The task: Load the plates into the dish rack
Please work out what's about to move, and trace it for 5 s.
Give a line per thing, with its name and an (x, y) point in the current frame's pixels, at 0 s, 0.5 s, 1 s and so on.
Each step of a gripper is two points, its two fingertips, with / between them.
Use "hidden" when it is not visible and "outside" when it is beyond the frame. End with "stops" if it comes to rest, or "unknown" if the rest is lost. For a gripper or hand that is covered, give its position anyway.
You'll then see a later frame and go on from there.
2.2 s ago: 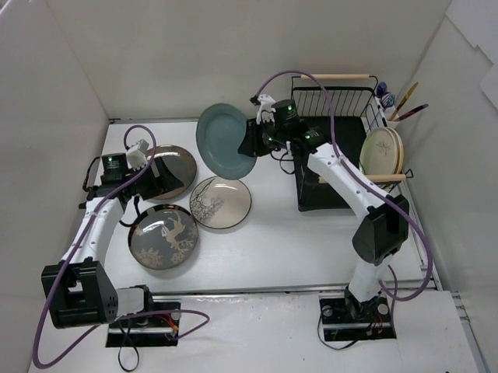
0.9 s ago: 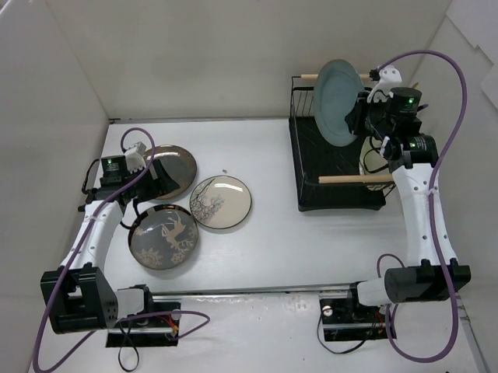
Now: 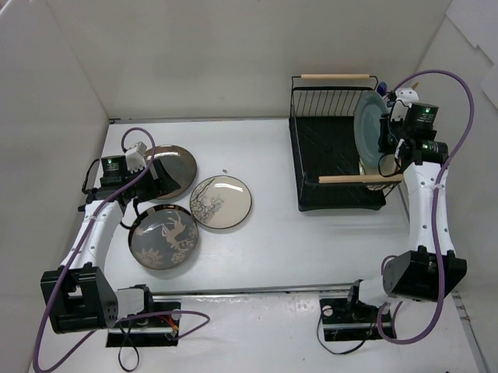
teal plate: (373, 131) (372, 142) (373, 145) (372, 151) (372, 156) stops
robot's left gripper: (162, 192)/(179, 186) (162, 192)/(179, 186) (163, 193)/(179, 187) (164, 193)/(180, 188) (166, 194)/(182, 188) (166, 195)/(182, 188) (167, 195)/(183, 188) (166, 195)/(182, 188) (150, 210)/(167, 199) (138, 238)/(155, 221) (136, 255)/(151, 235)
robot's right gripper: (380, 141)/(385, 141) (377, 149)/(382, 148) (377, 152)/(382, 151) (376, 161)/(380, 160) (375, 165)/(380, 164) (376, 157)/(387, 156) (378, 150)/(397, 150) (353, 132)/(376, 129) (260, 147)/(276, 138) (215, 192)/(228, 183) (210, 197)/(223, 189)

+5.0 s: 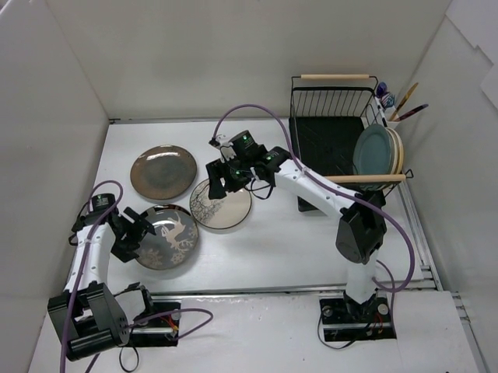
grey plate with reindeer pattern: (163, 237) (163, 237) (167, 231) (177, 217) (182, 208) (182, 207) (182, 207) (182, 207) (184, 207) (187, 205) (191, 204)
cream plate with tree pattern: (220, 202) (220, 202) (225, 200) (237, 194) (243, 191) (244, 191) stops
glossy brown plate: (163, 172) (163, 172) (163, 172) (165, 162) (166, 158) stops
robot's left gripper: (137, 255)/(152, 235) (139, 263)/(153, 243) (151, 258)/(161, 238) (158, 240)/(167, 222) (157, 228)/(168, 210) (144, 218)/(159, 203) (149, 219)/(161, 207) (152, 218)/(164, 207) (155, 215)/(165, 205) (157, 213)/(167, 203) (164, 214)/(174, 205)
robot's right gripper: (210, 197)/(224, 189) (208, 195)/(222, 187) (213, 192)/(227, 185) (216, 188)/(230, 182) (217, 187)/(231, 181) (218, 190)/(232, 184) (219, 192)/(233, 187) (219, 192)/(233, 186) (219, 192)/(234, 186) (217, 200)/(232, 196) (213, 201)/(227, 198)

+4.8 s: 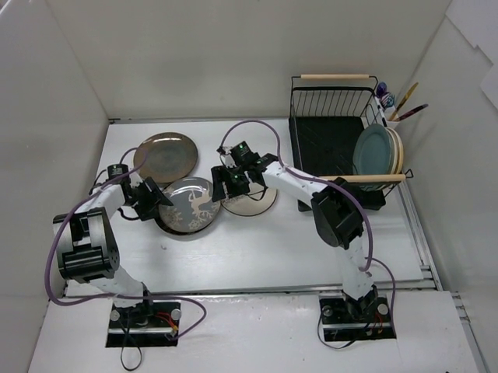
grey plate with reindeer pattern: (189, 204) (194, 202) (199, 198) (202, 195) (202, 193) (204, 186) (210, 171) (216, 156) (264, 115) (321, 107) (352, 129)
robot's left gripper: (162, 214)/(172, 204) (167, 214)/(176, 206) (174, 214)/(182, 209) (178, 212)/(185, 209) (179, 212)/(186, 209) (181, 213)/(190, 209) (167, 197)/(185, 189) (143, 197)/(168, 184) (146, 200)/(171, 187) (150, 201)/(174, 189) (151, 202)/(176, 190)
robot's right gripper: (214, 200)/(229, 197) (211, 203)/(226, 200) (211, 196)/(223, 194) (217, 195)/(223, 194) (213, 192)/(217, 191) (214, 189)/(217, 188) (214, 183)/(216, 182) (228, 157)/(231, 155) (271, 111)/(275, 109) (342, 100)/(347, 99) (367, 135)/(372, 135)

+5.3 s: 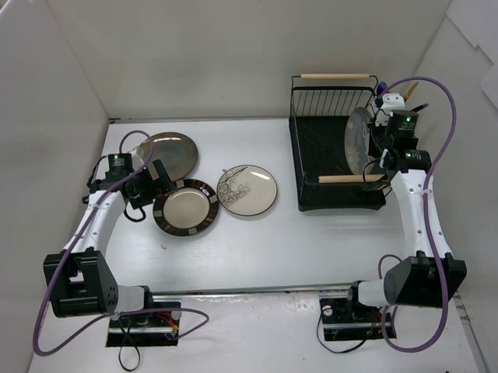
grey plate with reindeer pattern: (361, 143) (362, 147) (362, 151) (361, 154) (360, 157) (364, 154) (364, 154) (362, 160) stops
robot's right gripper: (372, 143)/(377, 142) (374, 146)/(379, 146) (374, 150)/(379, 149) (371, 156)/(376, 156) (372, 156)/(377, 156) (379, 151)/(384, 151) (375, 155)/(380, 155) (372, 161)/(377, 160) (370, 160)/(378, 160) (368, 158)/(384, 158) (367, 149)/(388, 149)

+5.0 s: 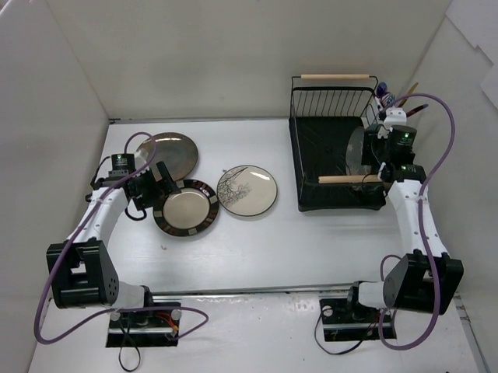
beige plate with dark striped rim: (185, 207) (185, 207) (185, 207) (185, 207) (191, 204) (184, 198) (186, 191) (196, 175) (203, 166) (206, 168) (214, 170)
robot's left gripper: (157, 203)/(180, 191) (157, 203)/(180, 191) (154, 234)/(169, 216) (165, 230)/(173, 215) (172, 222)/(173, 220) (164, 209)/(165, 208) (162, 203)/(164, 201) (169, 180)/(169, 179) (178, 176)/(179, 175) (178, 175)/(179, 174) (186, 174)/(187, 174)
robot's right gripper: (368, 153)/(387, 153) (346, 130)/(371, 127) (304, 137)/(325, 131) (283, 146)/(302, 138) (276, 151)/(295, 143) (257, 159)/(274, 151) (231, 168)/(245, 161) (221, 167)/(234, 161) (218, 166)/(230, 160) (233, 150)/(248, 141) (232, 156)/(244, 149)

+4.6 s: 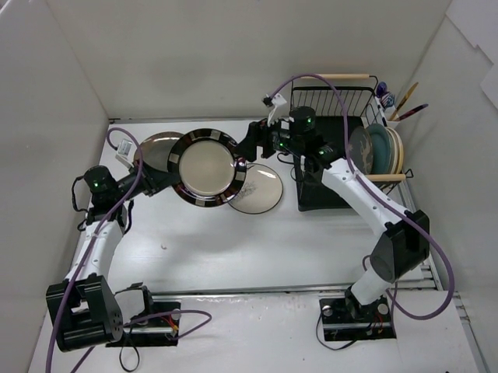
beige plate with dark striped rim: (207, 168) (216, 170) (218, 172) (225, 169) (239, 150) (288, 109) (340, 110) (351, 135) (354, 146) (356, 149) (356, 150)
robot's left gripper: (179, 175)/(180, 174) (187, 174)/(188, 173) (188, 171)/(188, 171) (178, 177)/(189, 173) (158, 193)/(179, 182) (155, 192)/(181, 184) (158, 197)/(184, 189) (161, 198)/(187, 190) stops
robot's right gripper: (234, 150)/(249, 141) (231, 158)/(241, 152) (233, 162)/(235, 160) (240, 164)/(242, 163) (254, 140)/(258, 138) (310, 99)/(314, 98) (354, 107)/(359, 106) (360, 130)/(365, 129) (361, 140)/(366, 139) (360, 147)/(365, 147) (358, 150)/(363, 149)

